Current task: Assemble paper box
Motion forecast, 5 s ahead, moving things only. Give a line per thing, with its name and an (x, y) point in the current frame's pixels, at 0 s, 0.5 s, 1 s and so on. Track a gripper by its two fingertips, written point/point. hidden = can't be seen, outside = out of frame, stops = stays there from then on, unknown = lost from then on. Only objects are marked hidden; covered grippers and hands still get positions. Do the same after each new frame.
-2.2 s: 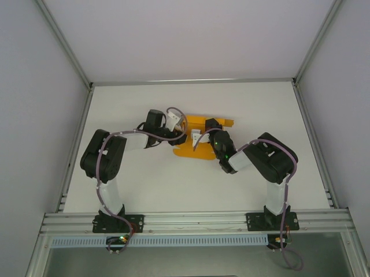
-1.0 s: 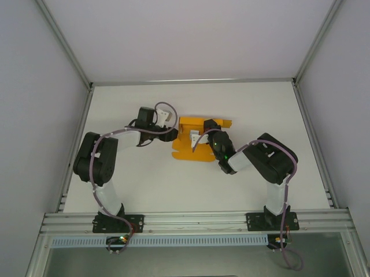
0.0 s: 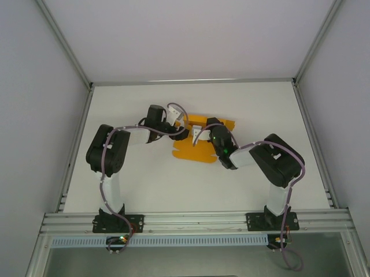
orange paper box: (201, 137) (202, 137) (203, 136) (204, 134) (208, 127) (213, 120) (212, 122) (207, 136) (206, 140) stops
robot's left gripper: (181, 123)/(190, 130) (185, 123)/(193, 129) (188, 123)/(192, 126) (189, 122)/(192, 123) (182, 120)/(189, 123) (172, 88)/(184, 86) (190, 104)/(190, 104) (185, 114)/(185, 114) (184, 115)/(184, 116) (184, 118)/(185, 118) (184, 122)/(184, 122)
robot's right gripper: (209, 117)/(209, 117) (209, 117)/(209, 117) (212, 118)/(212, 118) (209, 124)/(211, 119) (220, 113)/(227, 104) (230, 105)/(252, 99) (240, 108)/(262, 108) (233, 113)/(247, 104) (222, 126)/(231, 116) (222, 124)/(230, 114) (222, 123)/(228, 115)

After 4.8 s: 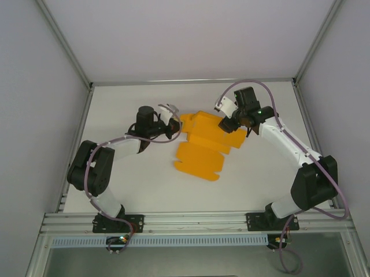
orange paper box: (207, 143) (204, 142) (202, 141) (201, 138) (202, 140) (201, 144) (200, 144) (199, 144) (198, 144) stops
robot's left gripper: (184, 120)/(184, 120) (183, 121)/(183, 121) (152, 114)/(167, 118) (162, 119)/(171, 121) (177, 126)/(183, 130) (181, 132)/(188, 138) (184, 130)/(189, 133) (184, 129)/(185, 129) (186, 125)/(188, 126) (185, 125)/(186, 125) (183, 125)/(184, 125)
robot's right gripper: (222, 121)/(230, 109) (224, 123)/(224, 123) (221, 117)/(221, 116) (212, 118)/(212, 118) (212, 120)/(212, 120) (212, 123)/(212, 123) (212, 125)/(212, 125) (212, 126)/(212, 126) (211, 126)/(211, 126) (211, 126)/(211, 126) (208, 125)/(208, 125)

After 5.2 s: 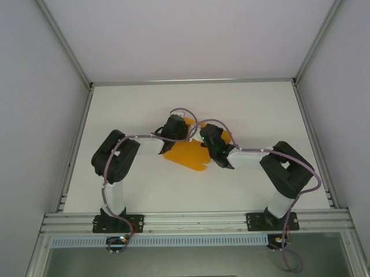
orange paper box: (195, 144) (193, 148) (192, 147) (189, 141) (187, 137) (190, 131) (186, 133) (184, 137) stops
robot's left gripper: (176, 125)/(183, 126) (171, 129)/(184, 132) (182, 129)/(182, 130) (172, 125)/(173, 125) (174, 118)/(175, 118) (180, 112)/(180, 112) (178, 112)/(178, 112) (167, 115)/(168, 116) (166, 118)/(167, 118) (168, 120)/(169, 120) (165, 118)/(166, 118)
robot's right gripper: (207, 126)/(207, 125) (206, 131)/(206, 130) (208, 130)/(208, 130) (209, 128)/(229, 115) (213, 131)/(225, 127) (215, 128)/(216, 128) (213, 129)/(216, 128) (217, 118)/(238, 112) (204, 121)/(224, 115) (200, 116)/(219, 116) (214, 125)/(234, 127)

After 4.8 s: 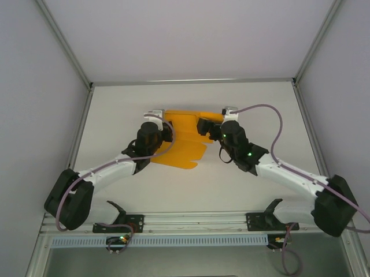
robot's right gripper: (202, 117)/(222, 119) (220, 145)/(240, 147) (205, 134)/(225, 135) (196, 128)/(218, 131) (202, 128)/(225, 131) (227, 130)/(247, 129) (214, 124)/(219, 124) (211, 122)/(211, 122) (200, 131)/(207, 129) (239, 121)/(255, 122) (218, 125)/(230, 126)

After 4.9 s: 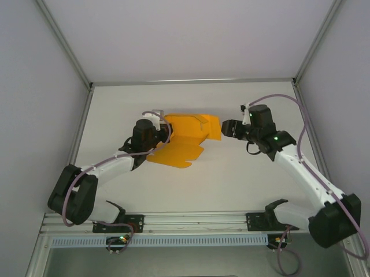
orange paper box: (180, 139) (175, 141) (172, 141) (176, 140) (181, 137) (184, 130) (186, 127) (186, 132) (182, 139) (175, 154) (187, 159)
robot's left gripper: (170, 123)/(171, 123) (170, 123)/(170, 123) (168, 123)/(168, 123) (166, 123)/(166, 123) (165, 123)/(166, 123) (165, 120)/(166, 120) (164, 114)/(165, 114) (165, 118)/(166, 118) (169, 119)/(170, 120) (178, 132)/(178, 133) (190, 146)/(190, 147)
robot's right gripper: (223, 124)/(236, 125) (201, 130)/(211, 129) (190, 131)/(199, 130) (186, 131)/(196, 129) (191, 126)/(198, 124) (200, 114)/(201, 114) (204, 108)/(205, 108) (198, 114)/(210, 112) (208, 115)/(229, 110) (226, 128)/(247, 127) (234, 135)/(257, 135)

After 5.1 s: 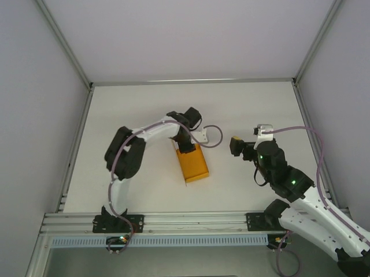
orange paper box: (190, 159) (192, 161) (192, 161) (173, 149) (173, 145) (164, 142) (154, 139) (155, 141) (157, 143) (175, 138) (172, 143)
robot's left gripper: (190, 148)/(190, 149) (193, 146)/(193, 147) (194, 131)/(197, 147) (192, 109)/(199, 130) (178, 111)/(189, 126) (167, 109)/(179, 115) (163, 100)/(174, 101) (163, 105)/(172, 100) (158, 105)/(166, 97) (151, 93)/(161, 88) (142, 96)/(156, 92)
robot's right gripper: (235, 135)/(258, 135) (238, 138)/(261, 137) (238, 139)/(261, 139) (231, 137)/(253, 136) (224, 136)/(245, 133) (223, 135)/(244, 132) (193, 122)/(210, 116) (167, 122)/(178, 118) (166, 122)/(175, 118) (187, 142)/(193, 141) (184, 150)/(195, 148)

